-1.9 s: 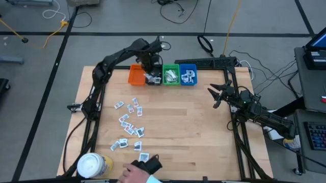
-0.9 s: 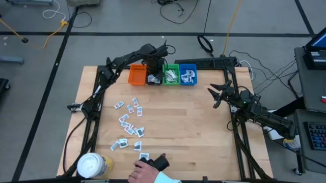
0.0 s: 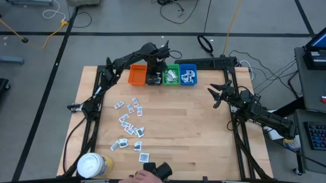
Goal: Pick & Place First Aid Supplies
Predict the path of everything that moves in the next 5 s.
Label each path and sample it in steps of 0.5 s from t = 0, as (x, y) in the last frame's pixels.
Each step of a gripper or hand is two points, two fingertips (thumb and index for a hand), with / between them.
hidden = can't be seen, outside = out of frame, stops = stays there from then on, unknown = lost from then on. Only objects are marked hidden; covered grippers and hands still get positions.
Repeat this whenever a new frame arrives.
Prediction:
white packet with dark print: (144, 158) (144, 158) (144, 158) (144, 158) (144, 158) hidden hidden hidden hidden hidden (146, 87)
robot's left gripper: (153, 76)/(153, 80) (160, 85)/(159, 89) (165, 106)/(163, 110) (162, 131)/(158, 135) (153, 146)/(150, 150) (147, 151)/(144, 155) (145, 157)/(142, 160) (144, 158)/(144, 158) (149, 141)/(149, 142) (149, 119)/(149, 119) (148, 94)/(148, 94)

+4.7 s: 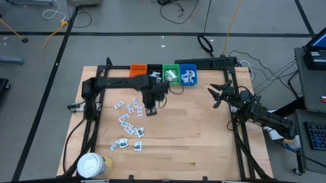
white packet with dark print: hidden (146, 87) (146, 75) (150, 74) (151, 77) stops
human hand: outside outside (126, 178)/(114, 176) (136, 166)/(124, 163) (141, 164)/(129, 161) (138, 166)/(125, 162) (135, 167)/(121, 162) outside outside outside outside
robot's left gripper: (150, 108)/(150, 108) (146, 87)/(146, 87) (145, 74)/(145, 75) (150, 72)/(150, 72) (151, 74)/(152, 75) (149, 73)/(153, 76) (148, 76)/(152, 80) (145, 98)/(146, 104) (139, 113)/(138, 120) (142, 125)/(140, 131) (145, 128)/(143, 135)

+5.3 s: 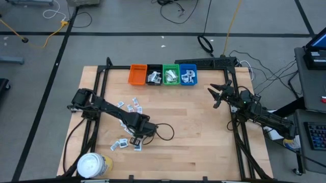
white packet with dark print: hidden hidden hidden (137, 103) (147, 84) (151, 77) (152, 78) hidden hidden hidden (153, 78)
human hand: outside outside outside outside outside (137, 173)/(125, 167) (141, 170)/(129, 165) (135, 179)/(124, 176) outside outside outside
robot's left gripper: (144, 132)/(143, 134) (143, 128)/(143, 128) (136, 115)/(137, 115) (137, 102)/(138, 102) (147, 82)/(147, 82) (149, 74)/(149, 74) (151, 74)/(152, 75) (151, 74)/(153, 79) (153, 85)/(152, 91) (147, 108)/(145, 113) (141, 130)/(139, 136)

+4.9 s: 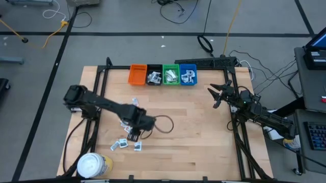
white packet with dark print: (138, 146) hidden hidden hidden hidden hidden (140, 99) (141, 86) (150, 76) (152, 76) (153, 77)
human hand: outside outside outside outside outside outside outside outside (131, 176)/(119, 168) (139, 169)/(127, 160) (142, 168)/(130, 160)
robot's left gripper: (141, 126)/(139, 132) (139, 140)/(139, 146) (139, 142)/(141, 147) (141, 144)/(141, 145) (139, 135)/(140, 135) (140, 124)/(140, 124) (144, 97)/(144, 97) (140, 84)/(140, 84) (149, 73)/(149, 73) (150, 73)/(150, 73) (149, 73)/(152, 74)

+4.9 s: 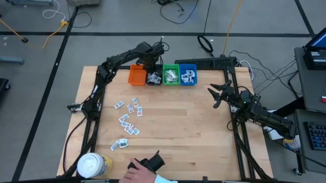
white packet with dark print: (123, 143) (123, 143) (123, 143) (123, 143) (123, 143) (123, 143) (123, 143) (123, 143) (125, 144) (126, 134) (134, 110)
human hand: (143, 168)/(131, 159) (137, 170)/(125, 166) outside outside outside outside outside outside outside outside outside
robot's left gripper: (150, 73)/(151, 74) (148, 70)/(153, 72) (147, 78)/(153, 82) (141, 104)/(146, 108) (127, 123)/(132, 128) (121, 136)/(127, 140) (121, 138)/(127, 142) (124, 141)/(129, 145) (128, 142)/(129, 142) (129, 133)/(129, 133) (138, 110)/(138, 110)

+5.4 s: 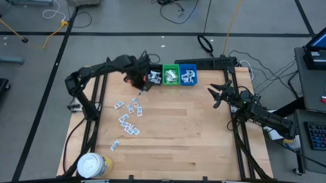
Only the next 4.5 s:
white packet with dark print: (141, 91) (147, 75) (150, 74) (152, 77) hidden hidden hidden hidden (152, 77) (152, 77)
human hand: outside (129, 167)/(116, 158) (134, 165)/(121, 156) (140, 163)/(127, 153) outside outside outside outside outside outside
robot's left gripper: (143, 90)/(143, 90) (148, 72)/(148, 72) (152, 72)/(152, 72) (153, 72)/(155, 72) (152, 68)/(157, 70) (147, 81)/(153, 84) (139, 102)/(146, 104) (133, 110)/(141, 111) (137, 111)/(143, 112) (140, 111)/(141, 112)

